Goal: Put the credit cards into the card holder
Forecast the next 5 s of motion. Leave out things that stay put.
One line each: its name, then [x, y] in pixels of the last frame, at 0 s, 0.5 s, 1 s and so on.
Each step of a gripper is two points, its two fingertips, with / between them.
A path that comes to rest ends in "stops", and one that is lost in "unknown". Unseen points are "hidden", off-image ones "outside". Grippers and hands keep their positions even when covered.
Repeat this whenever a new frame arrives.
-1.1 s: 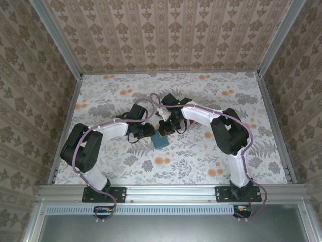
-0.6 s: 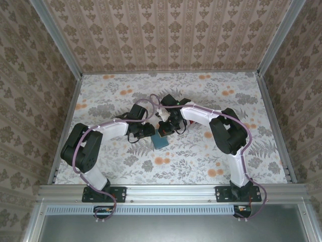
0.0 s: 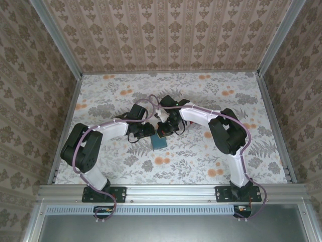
robot's left gripper: [149, 134]/[153, 133] [149, 134]/[153, 133] [145, 131]/[150, 129] [147, 141]/[151, 140] stops
robot's right gripper: [160, 137]/[160, 137] [158, 139]/[158, 139] [158, 138]/[158, 138] [158, 135]/[158, 135] [159, 134]/[159, 134] [158, 134]/[158, 134] [158, 134]/[159, 134] [159, 134]/[159, 134] [158, 131]/[158, 131] stops

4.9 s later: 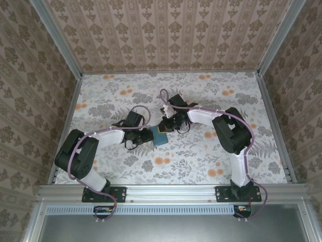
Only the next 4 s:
robot's left gripper: [148, 140]/[152, 138] [148, 140]/[152, 138] [148, 140]/[152, 138] [148, 140]/[152, 138] [138, 129]/[144, 127] [92, 122]/[107, 113] [85, 130]/[102, 124] [92, 118]/[109, 115] [99, 114]/[116, 114]
robot's right gripper: [159, 132]/[159, 132] [159, 133]/[159, 133] [158, 133]/[158, 133] [158, 134]/[158, 134] [159, 130]/[166, 128] [202, 103]/[221, 102] [226, 107]/[245, 111] [221, 113]/[239, 115] [219, 110]/[237, 112]

